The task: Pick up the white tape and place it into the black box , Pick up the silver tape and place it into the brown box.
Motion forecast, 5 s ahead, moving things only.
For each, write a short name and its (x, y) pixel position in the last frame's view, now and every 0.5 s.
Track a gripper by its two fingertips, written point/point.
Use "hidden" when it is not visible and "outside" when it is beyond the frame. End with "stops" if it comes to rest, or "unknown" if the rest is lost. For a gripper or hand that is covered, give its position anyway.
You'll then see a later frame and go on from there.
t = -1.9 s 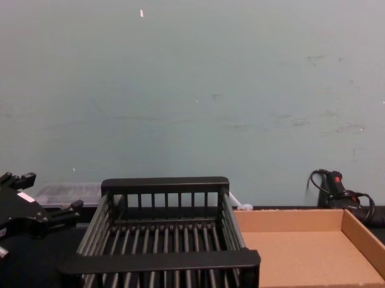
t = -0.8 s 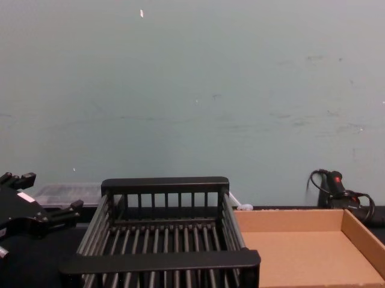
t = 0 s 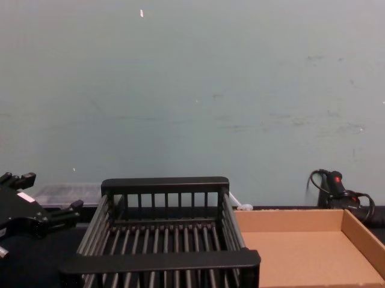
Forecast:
white tape roll: hidden hidden hidden hidden hidden (374, 267) (341, 237) (300, 212) (248, 203) (219, 204) (203, 204)
right gripper: outside outside outside outside outside outside outside (312, 195)/(318, 190) (260, 186)/(267, 181) (231, 188)/(238, 183) (216, 187)/(223, 182)

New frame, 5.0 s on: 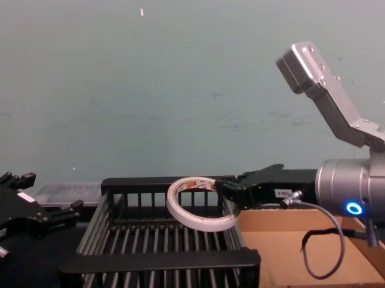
white tape roll: (203, 204) (205, 214) (196, 269) stops
right gripper: (216, 187)/(223, 182) (215, 188)/(224, 181) (206, 193)/(231, 178) (203, 196)/(237, 175) (203, 196)/(241, 174) (232, 193)/(269, 172) (280, 238)/(315, 207) (308, 273)/(337, 259) outside outside outside

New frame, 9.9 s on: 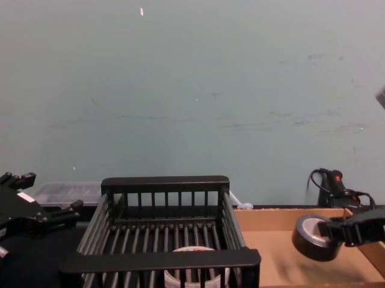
silver tape roll: (317, 238) (310, 260) (314, 265) stops
right gripper: (319, 229)/(330, 223) (316, 230)/(331, 223) (307, 234)/(339, 219) (306, 232)/(347, 213) (323, 215)/(363, 193) (350, 219)/(379, 198) (372, 232)/(384, 212) (377, 235)/(384, 216) stops

